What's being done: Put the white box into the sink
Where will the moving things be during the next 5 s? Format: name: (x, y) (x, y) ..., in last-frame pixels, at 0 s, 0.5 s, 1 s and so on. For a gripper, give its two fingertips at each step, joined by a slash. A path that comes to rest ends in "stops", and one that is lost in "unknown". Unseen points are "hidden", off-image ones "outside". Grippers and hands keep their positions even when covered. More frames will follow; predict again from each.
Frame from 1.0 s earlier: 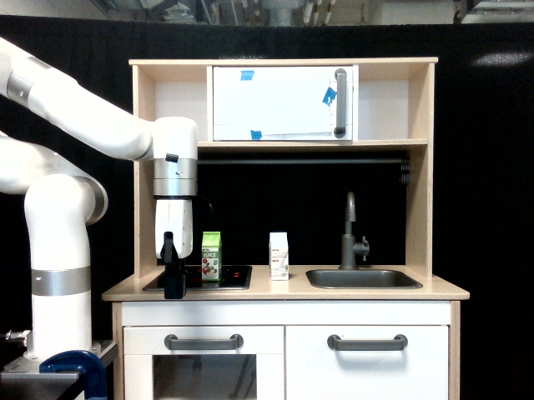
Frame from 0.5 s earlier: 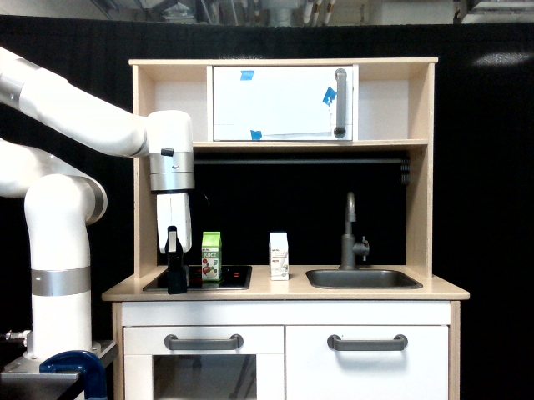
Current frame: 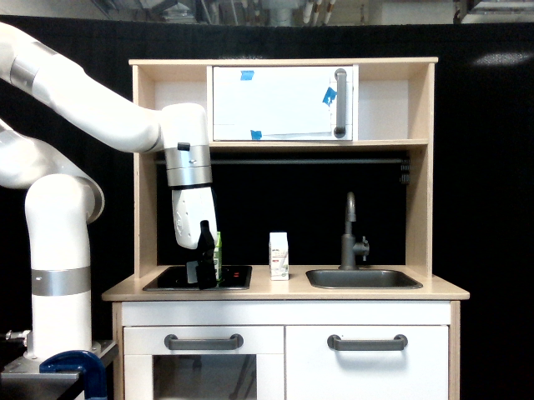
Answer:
white carton box: (279, 256) (279, 256) (279, 256) (279, 256) (279, 256) (279, 256) (279, 256) (310, 252) (340, 248) (337, 283) (340, 285)
gripper: (197, 272)/(215, 279) (234, 253)/(268, 257) (252, 246)/(295, 248) (253, 241)/(295, 245) (256, 241)/(296, 245) (262, 241)/(300, 245) (262, 245)/(300, 249) (277, 251)/(284, 252) (335, 246)/(335, 246) (335, 238)/(368, 242) (311, 235)/(352, 240)

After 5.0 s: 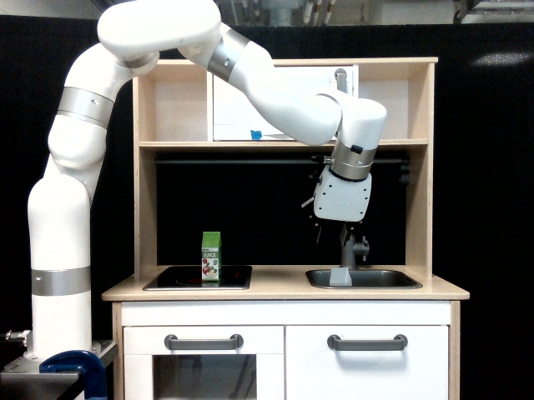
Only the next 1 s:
gripper: (311, 235)/(352, 240) (286, 238)/(328, 242) (278, 238)/(321, 242)

